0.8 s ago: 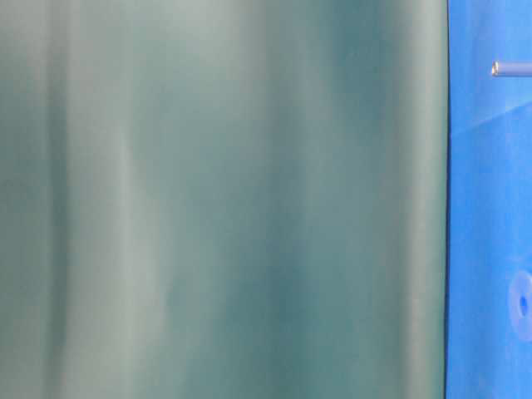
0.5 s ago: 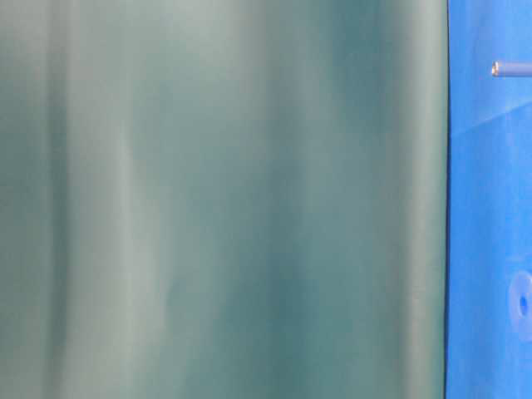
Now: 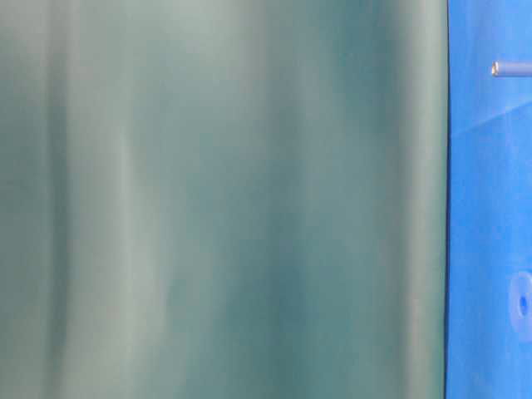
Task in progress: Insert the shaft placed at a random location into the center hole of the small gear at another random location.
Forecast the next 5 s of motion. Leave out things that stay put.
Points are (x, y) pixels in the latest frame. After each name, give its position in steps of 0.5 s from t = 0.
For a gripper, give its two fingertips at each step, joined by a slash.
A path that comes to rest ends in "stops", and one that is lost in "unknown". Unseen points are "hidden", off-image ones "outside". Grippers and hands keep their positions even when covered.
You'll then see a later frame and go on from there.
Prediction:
light blue shaft with metal tip: (522, 69) (522, 69) (522, 69) (522, 69) (492, 69) (449, 63) (440, 158) (432, 263) (435, 310) (455, 322) (470, 318)
black robot gripper: outside outside (512, 80)/(481, 77) (509, 80)/(499, 81) (469, 79)/(462, 81) (423, 75)/(418, 76) (415, 170)/(412, 169) (407, 276)/(404, 274) (410, 323)/(406, 321) (428, 336)/(424, 334) (441, 333)/(437, 331)

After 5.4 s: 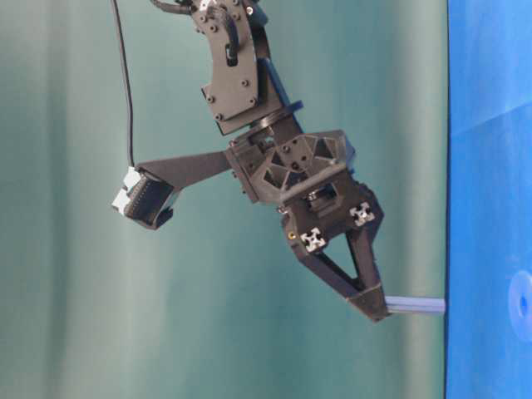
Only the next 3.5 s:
light blue shaft with metal tip: (409, 305) (485, 306) (502, 306) hidden hidden hidden hidden (525, 303)
black robot gripper: (382, 318)/(377, 316) (462, 321)/(458, 319) (478, 322)/(474, 319) (490, 321)/(486, 318) (505, 320)/(500, 317) (519, 318)/(515, 316) (490, 315)/(484, 313) (466, 313)/(459, 311)

